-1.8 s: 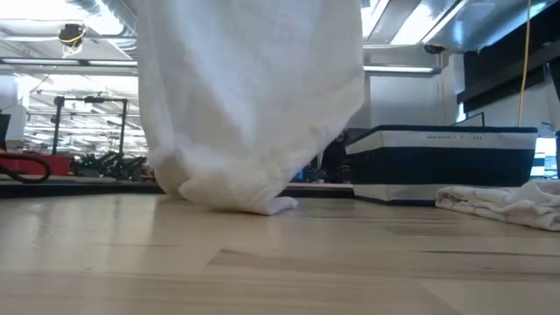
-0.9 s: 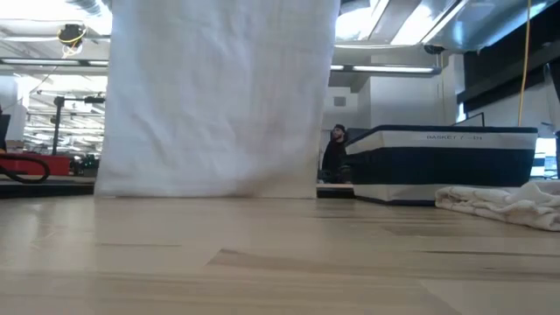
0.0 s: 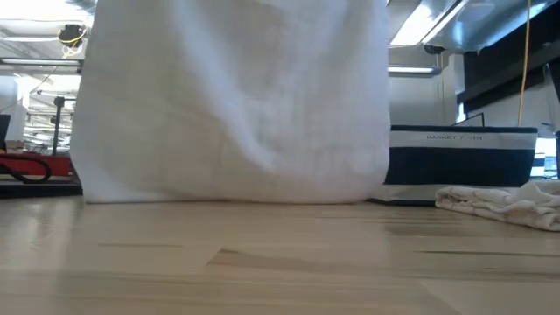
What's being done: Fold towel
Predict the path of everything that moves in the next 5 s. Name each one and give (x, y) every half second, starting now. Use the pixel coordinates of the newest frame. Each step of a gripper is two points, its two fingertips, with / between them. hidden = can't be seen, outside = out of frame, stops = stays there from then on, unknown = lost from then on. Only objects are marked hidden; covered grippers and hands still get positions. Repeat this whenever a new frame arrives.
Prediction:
white striped towel: (235, 83) (214, 83) (201, 88) (193, 88) (219, 92) (193, 96) (188, 104) (187, 110) (203, 115) (211, 123) (214, 123)
robot's left gripper: outside outside outside outside outside outside outside outside outside outside (200, 8)/(200, 8)
robot's right gripper: outside outside outside outside outside outside outside (340, 3)/(340, 3) (346, 13)/(346, 13) (341, 11)/(341, 11) (341, 9)/(341, 10)

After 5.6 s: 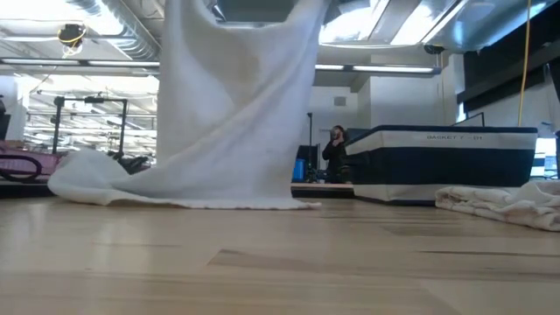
white striped towel: (219, 123) (219, 118) (255, 105) (263, 102) (255, 118) (230, 148) (214, 158) (208, 168) (205, 171) (208, 175) (214, 175)
robot's left gripper: outside outside outside outside outside outside outside (127, 29)/(127, 29) (97, 31)/(97, 31) (70, 57)/(70, 57) outside
robot's right gripper: outside outside outside outside outside outside (327, 43)/(327, 43) (327, 66)/(327, 66) (352, 67)/(352, 67) (383, 81)/(383, 81) (413, 81)/(413, 81)

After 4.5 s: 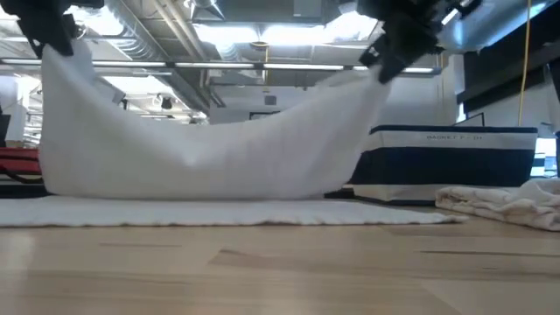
white striped towel: (208, 175) (214, 175) (223, 184) (220, 181) (217, 178) (213, 173) (209, 165) (212, 166) (239, 187) (250, 202) (262, 217)
robot's left gripper: (70, 57)/(70, 57) outside outside outside outside (85, 22)/(85, 22) outside outside outside outside outside
robot's right gripper: (383, 81)/(383, 81) (413, 81)/(413, 81) (446, 111)/(445, 111) (477, 105)/(477, 105) (403, 89)/(402, 90) (348, 25)/(348, 25) outside (405, 16)/(404, 16) (486, 82)/(486, 82) (545, 150)/(522, 156) (471, 121)/(429, 135)

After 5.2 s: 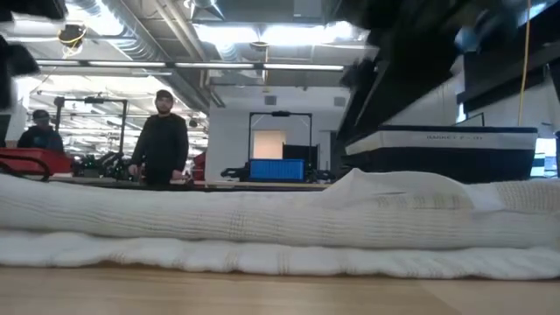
white striped towel: (267, 223) (260, 214) (255, 211) (254, 210) (254, 210) (250, 210) (246, 211) (245, 211) (255, 215) stops
robot's left gripper: (0, 108)/outside (49, 195)/(45, 199) (101, 146)/(100, 141) outside outside outside outside outside outside outside outside
robot's right gripper: (363, 135)/(346, 141) (365, 212)/(354, 203) (355, 167)/(347, 164) (298, 118)/(292, 127) (298, 180)/(296, 174) (312, 223)/(310, 210) (309, 220)/(307, 207) (305, 218)/(302, 205) (336, 203)/(326, 195) (510, 175)/(461, 174) (521, 198)/(464, 195)

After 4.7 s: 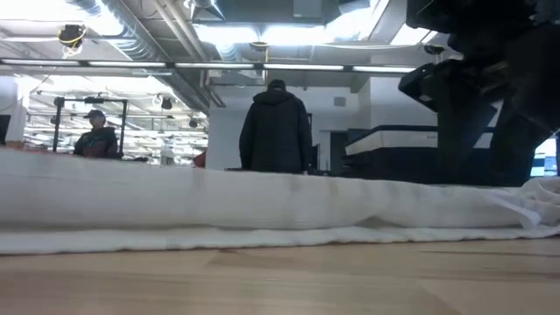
robot's left gripper: outside outside outside (74, 189)/(77, 193) (77, 200)/(82, 204) (79, 192)/(81, 196) (65, 161)/(62, 160) (66, 173)/(47, 168) (22, 199)/outside (4, 218)/outside (2, 219)/outside
robot's right gripper: (500, 178)/(451, 176) (537, 199)/(475, 198) (404, 122)/(372, 128) (153, 107)/(163, 119) (94, 239)/(112, 232) (120, 175)/(136, 175) (346, 161)/(330, 158) (407, 195)/(386, 188) (419, 209)/(396, 200) (432, 178)/(407, 172) (420, 214)/(401, 209)

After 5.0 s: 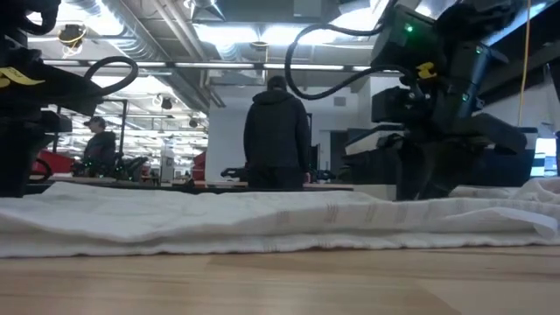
white striped towel: (249, 220) (247, 218) (245, 215) (241, 199) (230, 174) (227, 152) (232, 132) (254, 113) (234, 150) (210, 194) (210, 201)
robot's left gripper: (2, 219)/outside (1, 219)/outside outside (12, 217)/(11, 217) (48, 117)/(48, 117) (95, 66)/(95, 66) (94, 62)/(94, 62) outside (53, 148)/(53, 149) (67, 145)/(66, 150) (89, 122)/(85, 128)
robot's right gripper: (420, 214)/(401, 209) (431, 228)/(414, 222) (427, 228)/(422, 226) (418, 222)/(417, 222) (387, 126)/(387, 126) (379, 91)/(379, 91) (380, 89)/(380, 89) (445, 20)/(445, 20) (403, 171)/(403, 171) (398, 167)/(397, 165) (345, 114)/(342, 124)

